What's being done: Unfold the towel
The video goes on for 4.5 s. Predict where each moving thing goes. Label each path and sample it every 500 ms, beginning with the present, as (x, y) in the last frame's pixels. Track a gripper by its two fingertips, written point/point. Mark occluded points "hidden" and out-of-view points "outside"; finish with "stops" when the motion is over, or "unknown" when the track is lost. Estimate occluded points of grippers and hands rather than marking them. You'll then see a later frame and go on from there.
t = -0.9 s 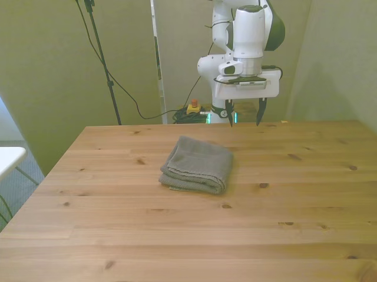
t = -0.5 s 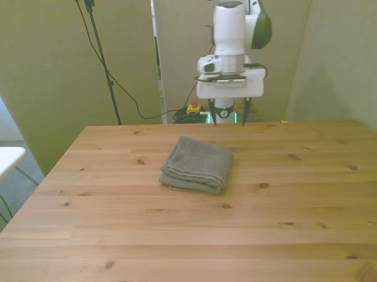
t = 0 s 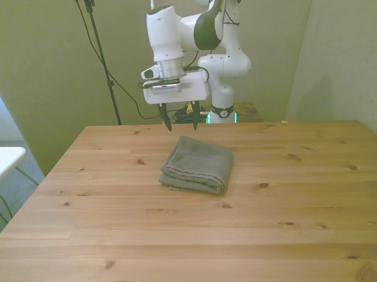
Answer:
gray towel: (199, 166) (199, 166) (199, 166) (199, 166) (199, 166) (199, 166) (203, 167) (209, 167) (219, 172) (229, 174)
gripper: (169, 127)/(192, 126) (168, 129)/(189, 124) (170, 139)/(189, 132) (177, 147)/(197, 137) (182, 148)/(195, 142) (185, 147)/(192, 144) (195, 139)/(196, 139) (234, 133)/(234, 133) (264, 140)/(264, 140) (277, 148)/(277, 148)

